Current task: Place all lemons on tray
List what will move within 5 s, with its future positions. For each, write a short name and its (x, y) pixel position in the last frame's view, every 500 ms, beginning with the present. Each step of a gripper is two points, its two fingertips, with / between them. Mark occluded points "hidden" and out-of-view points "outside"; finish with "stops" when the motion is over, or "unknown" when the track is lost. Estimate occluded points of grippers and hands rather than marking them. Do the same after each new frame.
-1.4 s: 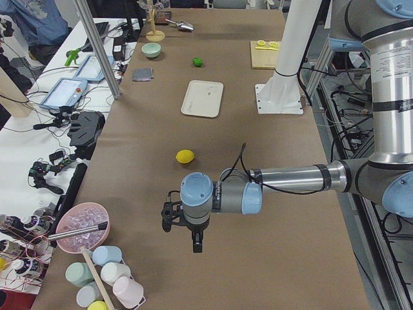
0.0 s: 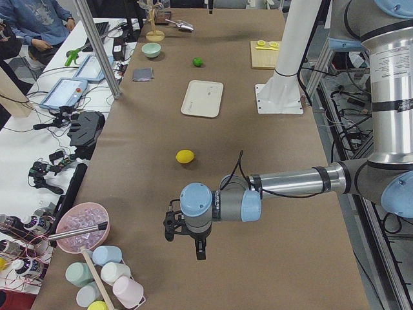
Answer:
yellow lemon: (185, 156) (185, 156) (185, 156) (185, 156) (185, 156) (185, 156) (185, 156) (185, 156) (185, 156) (185, 152) (185, 145)
green lemon: (197, 62) (197, 62) (197, 62) (197, 62) (197, 62) (197, 62) (197, 62) (197, 62) (197, 61) (198, 67) (200, 76)
robot's left gripper: (202, 253)/(201, 228) (193, 223)/(193, 201) (185, 174)/(184, 157) (179, 140)/(179, 126) (181, 143)/(181, 128) (181, 157)/(182, 142) (184, 161)/(184, 146) (187, 162)/(185, 148) (187, 161)/(186, 151) (187, 159)/(187, 149) (188, 153)/(187, 143)
robot's right gripper: (211, 13)/(212, 9) (208, 23)/(209, 18) (205, 35)/(206, 29) (203, 51)/(204, 44) (200, 60)/(200, 54) (200, 64)/(200, 57) (199, 65)/(199, 60) (198, 66)/(198, 61) (197, 65)/(198, 61) (199, 69)/(199, 66) (202, 79)/(201, 76)

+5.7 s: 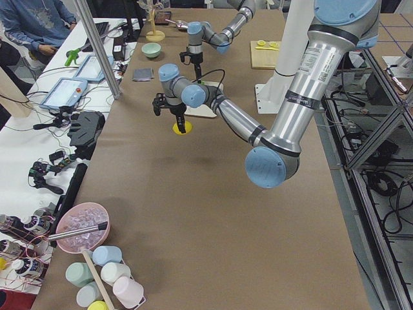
yellow lemon: (183, 128) (186, 112) (189, 96) (194, 95) (200, 98) (205, 99) stops
robot's left gripper: (184, 133)/(183, 123) (180, 114)/(179, 105) (189, 99)/(188, 92) (200, 94)/(198, 87) (206, 98)/(205, 92) (207, 103)/(205, 96) (204, 102)/(201, 93) (192, 109)/(190, 98) (184, 138)/(184, 125) (182, 178)/(184, 162) (189, 217)/(192, 197)
robot's right gripper: (200, 83)/(198, 79) (192, 72)/(191, 67) (197, 61)/(194, 57) (203, 51)/(199, 47) (211, 38)/(207, 33) (211, 22)/(208, 15) (208, 14)/(206, 8) (202, 6)/(201, 1) (199, 3)/outside stops

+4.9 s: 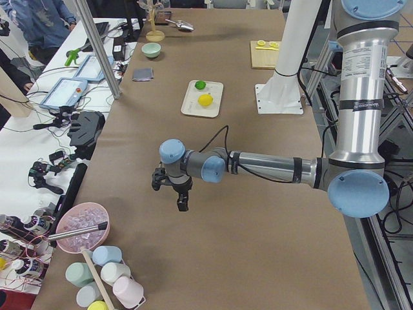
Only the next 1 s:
robot's left gripper: (186, 209)/(189, 190) (194, 235)/(198, 213) (202, 249)/(206, 225)

